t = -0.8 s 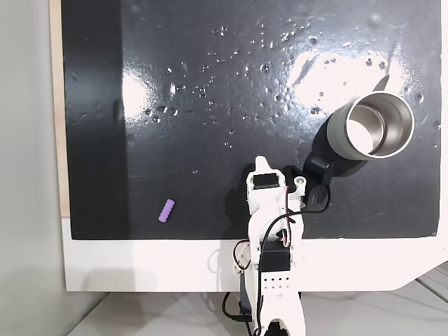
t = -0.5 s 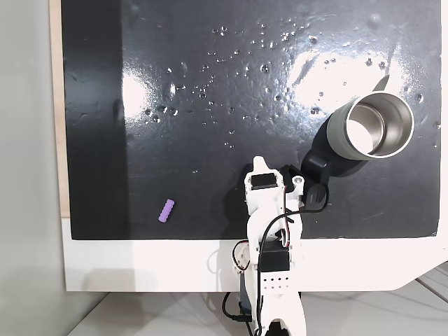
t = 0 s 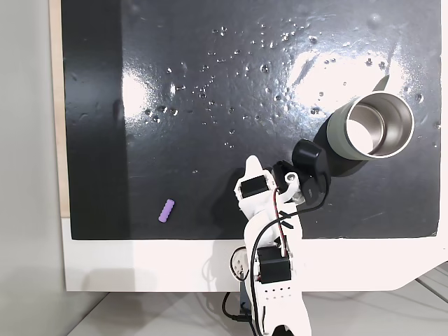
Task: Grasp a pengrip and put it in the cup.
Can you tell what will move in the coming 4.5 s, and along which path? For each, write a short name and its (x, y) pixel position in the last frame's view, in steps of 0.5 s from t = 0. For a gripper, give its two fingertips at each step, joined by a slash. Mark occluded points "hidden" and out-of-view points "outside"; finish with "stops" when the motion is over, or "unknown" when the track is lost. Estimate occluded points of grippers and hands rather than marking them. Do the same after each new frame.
purple pengrip: (167, 211) (167, 211) hidden hidden hidden hidden hidden hidden hidden (422, 119)
gripper: (250, 157)/(250, 157) (195, 181)/(195, 181) (183, 200)/(193, 186) (173, 206)/(182, 186) (175, 210)/(181, 190) (171, 217)/(174, 201) (170, 219)/(171, 218) (191, 176)/(191, 175) (294, 148)/(295, 148) (395, 124)/(396, 124)

